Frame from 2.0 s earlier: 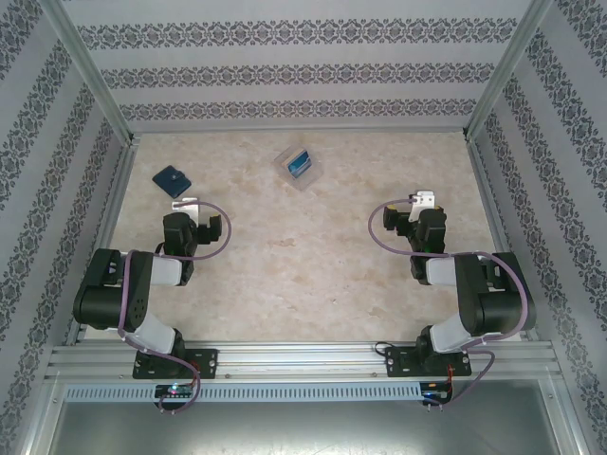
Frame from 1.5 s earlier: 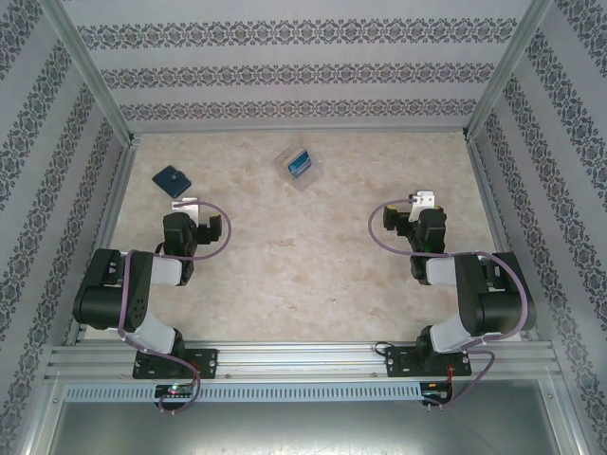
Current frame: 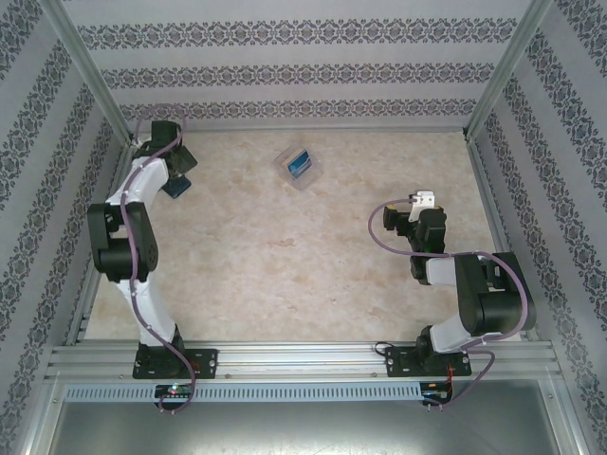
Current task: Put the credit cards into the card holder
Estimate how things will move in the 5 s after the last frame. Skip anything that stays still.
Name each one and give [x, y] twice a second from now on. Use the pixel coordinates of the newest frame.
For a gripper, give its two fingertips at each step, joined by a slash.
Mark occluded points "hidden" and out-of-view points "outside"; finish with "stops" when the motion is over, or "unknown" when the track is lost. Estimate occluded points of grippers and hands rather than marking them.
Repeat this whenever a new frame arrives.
dark blue card holder: [172, 181] [172, 181] [178, 180] [182, 182] [182, 182] [183, 183] [200, 195] [229, 228] [262, 253] [281, 254] [287, 254]
robot's left gripper: [157, 182]/[183, 164] [154, 190]/[170, 176] [164, 186]/[169, 181] [173, 200]/[173, 200] [172, 186]/[181, 178] [174, 195]/[183, 187] [185, 196]/[186, 195] [221, 231]/[222, 231] [253, 262]/[254, 261] [270, 260]/[271, 260] [279, 261]/[280, 261]
robot's right gripper: [393, 206]/[425, 206] [393, 206]/[425, 206] [393, 206]/[425, 206] [393, 206]/[425, 206] [393, 206]/[425, 206] [393, 206]/[425, 206] [393, 206]/[425, 206] [393, 206]/[425, 207] [404, 184]/[435, 195] [310, 263]/[326, 264] [296, 264]/[306, 263]

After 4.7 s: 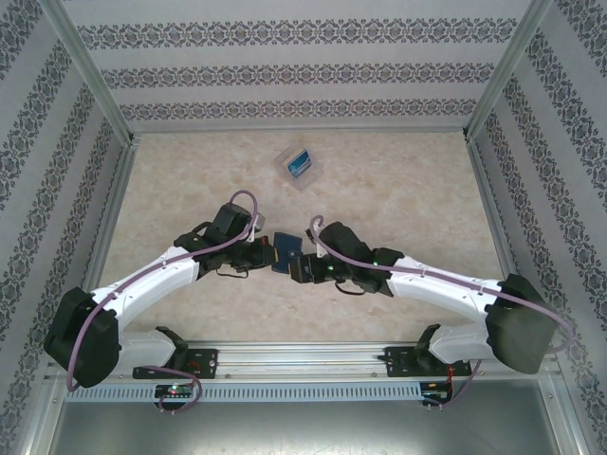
dark blue card holder: [286, 253] [288, 255] [289, 256] [291, 261] [293, 267] [296, 271] [303, 271] stops
robot's left gripper: [276, 259]/[276, 259] [282, 259]/[283, 259] [286, 262]/[286, 262] [282, 269]/[282, 269] [283, 277]/[283, 277] [284, 275]/[284, 275] [283, 275]/[284, 274] [270, 268]/[291, 264] [273, 272]/[295, 265] [274, 267]/[295, 260] [277, 268]/[301, 263]
robot's right gripper: [293, 269]/[306, 267] [295, 261]/[306, 258] [298, 261]/[299, 260] [325, 264]/[326, 264] [303, 271]/[317, 267] [297, 268]/[306, 266] [313, 265]/[313, 265] [318, 254]/[318, 254] stops

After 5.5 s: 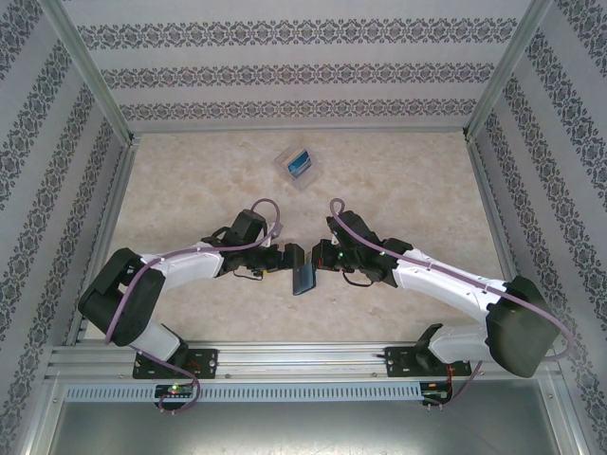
robot's left gripper: [280, 268]/[304, 262] [286, 266]/[302, 263] [287, 266]/[297, 264] [280, 270]/[297, 268] [281, 272]/[300, 269] [283, 272]/[302, 267] [282, 270]/[303, 262] [284, 270]/[296, 265] [286, 269]/[303, 264] [291, 267]/[298, 264] [294, 264]/[299, 263]
robot's right gripper: [314, 257]/[314, 257] [319, 254]/[319, 254] [332, 254]/[332, 254] [337, 255]/[337, 255] [335, 266]/[347, 268] [322, 259]/[340, 261] [302, 269]/[321, 270] [300, 273]/[312, 274] [310, 272]/[320, 273] stops

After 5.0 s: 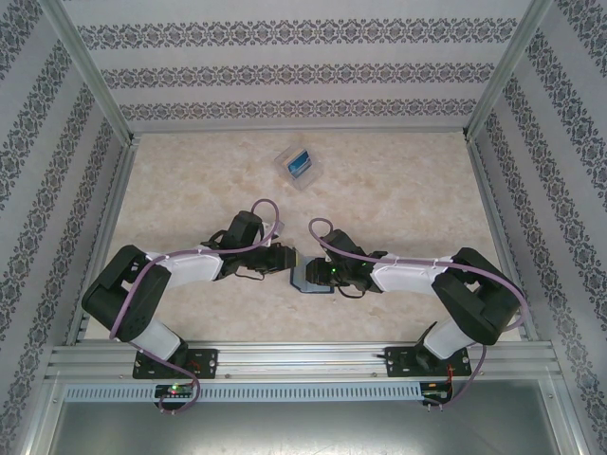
robot's right gripper: [309, 274]/[317, 275] [307, 273]/[316, 274] [305, 271]/[321, 271] [294, 280]/[313, 277] [293, 280]/[310, 277] [302, 275]/[315, 272] [311, 274]/[325, 273] [308, 268]/[322, 267] [303, 277]/[316, 276] stops

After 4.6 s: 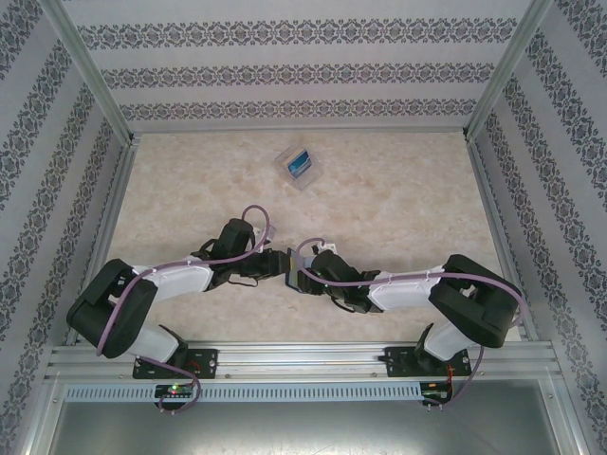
robot's right gripper: [302, 275]/[314, 274] [301, 275]/[314, 274] [300, 275]/[314, 274] [300, 275]/[313, 274] [299, 274]/[318, 272] [291, 278]/[312, 275] [290, 279]/[311, 276] [297, 277]/[315, 274] [304, 276]/[314, 275] stops

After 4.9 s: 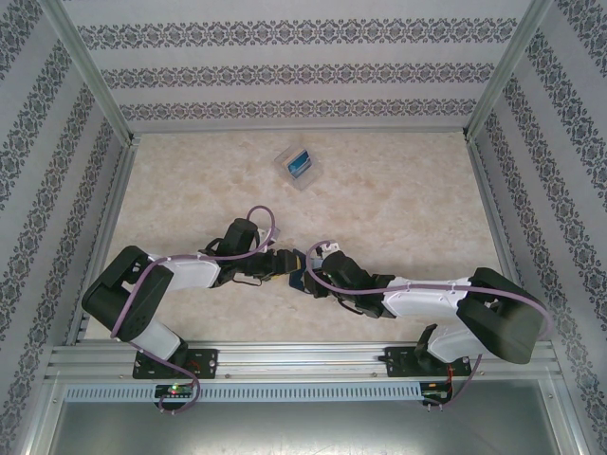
robot's right gripper: [306, 275]/[311, 274] [298, 278]/[306, 276] [300, 278]/[306, 276] [305, 280]/[315, 278] [305, 276]/[313, 274] [309, 276]/[318, 275] [307, 275]/[313, 274] [301, 276]/[307, 275] [301, 277]/[306, 276] [305, 274]/[314, 273] [321, 268]/[335, 268]

